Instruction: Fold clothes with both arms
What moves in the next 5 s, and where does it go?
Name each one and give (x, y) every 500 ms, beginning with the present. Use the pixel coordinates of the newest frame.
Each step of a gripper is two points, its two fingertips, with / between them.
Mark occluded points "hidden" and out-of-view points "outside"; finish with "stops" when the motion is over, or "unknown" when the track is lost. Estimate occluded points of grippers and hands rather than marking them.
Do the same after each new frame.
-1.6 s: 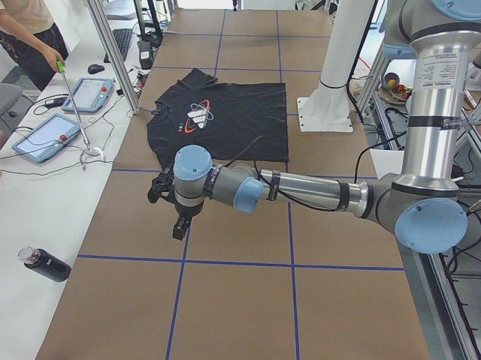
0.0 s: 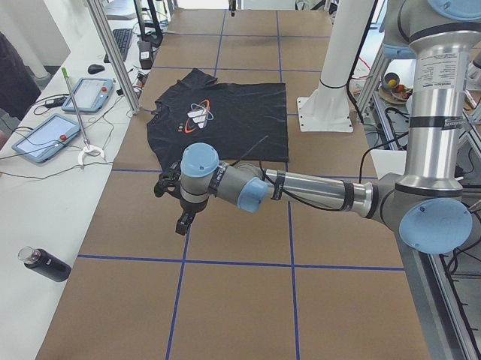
robot's left gripper: (184, 230)/(197, 207) (184, 227)/(197, 205) (184, 227)/(197, 205) (183, 225)/(196, 203) (183, 224)/(196, 202) (182, 223)/(196, 201) (182, 223)/(196, 201) (182, 219)/(196, 197) (182, 218)/(196, 197) (180, 217)/(194, 195) (173, 194)/(187, 175)
robot's right gripper: (233, 16)/(231, 11) (209, 34)/(209, 28) (191, 53)/(195, 47) (190, 65)/(194, 60) (193, 69)/(195, 66) (194, 68)/(194, 68) (192, 66)/(192, 66) (194, 74)/(194, 74) (187, 85)/(187, 85) (185, 90)/(185, 90) (184, 93)/(185, 93)

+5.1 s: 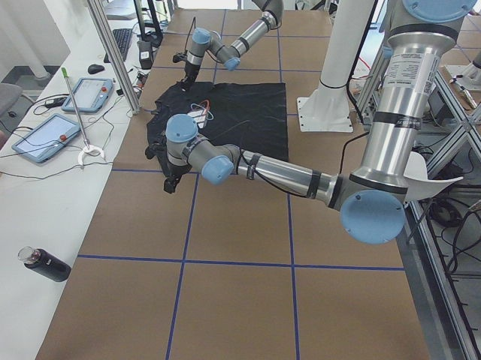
robot's left gripper: (173, 190)/(186, 171) (180, 172)/(189, 154) (171, 178)/(178, 161) (167, 179)/(171, 168) (167, 179)/(170, 170) (166, 179)/(169, 170) (166, 178)/(168, 171) (167, 178)/(169, 172) (168, 175)/(168, 173) (173, 158)/(173, 158) (182, 133)/(182, 133)
robot's right gripper: (184, 94)/(186, 93) (190, 93)/(197, 89) (205, 86)/(211, 84) (212, 80)/(217, 78) stops

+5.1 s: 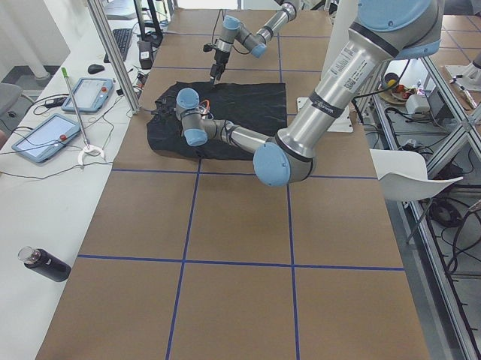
robot's left gripper: (182, 131)/(182, 131) (173, 124)/(173, 124) (175, 123)/(175, 122) (181, 122)/(183, 108) (199, 124)/(200, 106) (205, 127)/(207, 108) stops
robot's right gripper: (212, 83)/(218, 80) (212, 83)/(218, 80) (212, 84)/(218, 81) (212, 81)/(219, 78) (237, 74)/(245, 68) (268, 78)/(275, 72) (282, 85)/(288, 79) (283, 86)/(288, 81) (282, 86)/(287, 81) (282, 86)/(285, 82) (281, 83)/(281, 83)

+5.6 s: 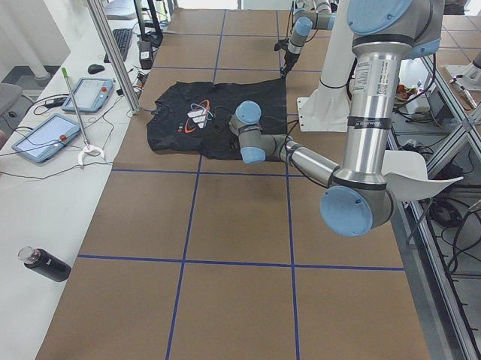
black printed T-shirt: (219, 120) (220, 119) (221, 119) (222, 118) (222, 118) (222, 117) (222, 117) (225, 116) (228, 115) (228, 115) (219, 116)
robot's left gripper: (228, 148)/(227, 128) (258, 156)/(252, 138) (275, 155)/(267, 139) (284, 157)/(276, 144) (291, 158)/(285, 148) (294, 158)/(291, 152) (292, 154)/(292, 154) (296, 147)/(296, 147) (307, 134)/(307, 134) (298, 126)/(298, 126) (260, 120)/(260, 120)
robot's right gripper: (283, 78)/(283, 78) (284, 77)/(284, 77) (286, 76)/(286, 76) (287, 74)/(287, 74) (287, 74)/(287, 74) (287, 75)/(287, 75) (287, 75)/(287, 75) (287, 73)/(287, 73) (293, 71)/(293, 71) (285, 65)/(285, 65) (259, 57)/(259, 57)

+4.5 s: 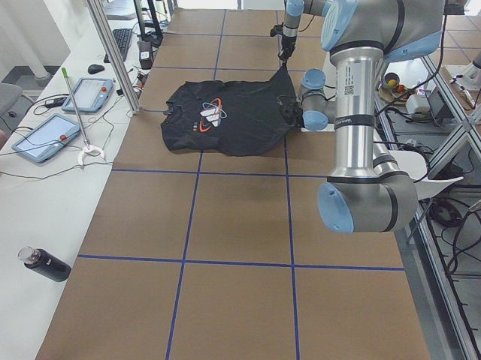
black printed T-shirt: (228, 115) (219, 116) (209, 116) (204, 116) (202, 116) (201, 118) stops
robot's left gripper: (297, 125)/(297, 125) (259, 120)/(259, 120) (222, 127)/(222, 127) (194, 131)/(194, 131) (182, 137)/(182, 137) (173, 146)/(173, 146) (169, 148)/(169, 146) (161, 145)/(159, 138) (159, 143)/(156, 137) stops
robot's right gripper: (284, 65)/(284, 65) (259, 57)/(259, 57) (235, 47)/(235, 47) (212, 57)/(212, 57) (195, 65)/(195, 65) (192, 71)/(192, 71) (189, 73)/(192, 71) (191, 69)/(199, 66) (212, 71)/(222, 70) (224, 79)/(234, 78) (232, 83)/(242, 82)

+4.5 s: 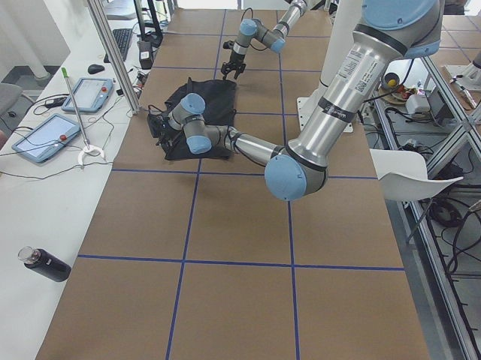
black printed T-shirt: (200, 120) (200, 120) (200, 120) (201, 120) (201, 120) (201, 120) (201, 120) (201, 119) (203, 118) (204, 116) (221, 109)
robot's left gripper: (158, 144)/(156, 137) (157, 143)/(155, 136) (156, 143)/(154, 136) (156, 143)/(154, 136) (156, 143)/(154, 136) (156, 144)/(154, 137) (157, 144)/(155, 137) (157, 144)/(155, 138) (157, 144)/(155, 137) (158, 143)/(155, 136) (162, 132)/(160, 125)
robot's right gripper: (224, 79)/(234, 78) (232, 84)/(242, 82) (234, 85)/(242, 84) (238, 84)/(238, 84) (239, 81)/(239, 81) (237, 81)/(238, 81) (231, 84)/(240, 83) (232, 84)/(237, 84) (234, 84)/(234, 84) (236, 79)/(236, 79) (266, 76)/(266, 75)

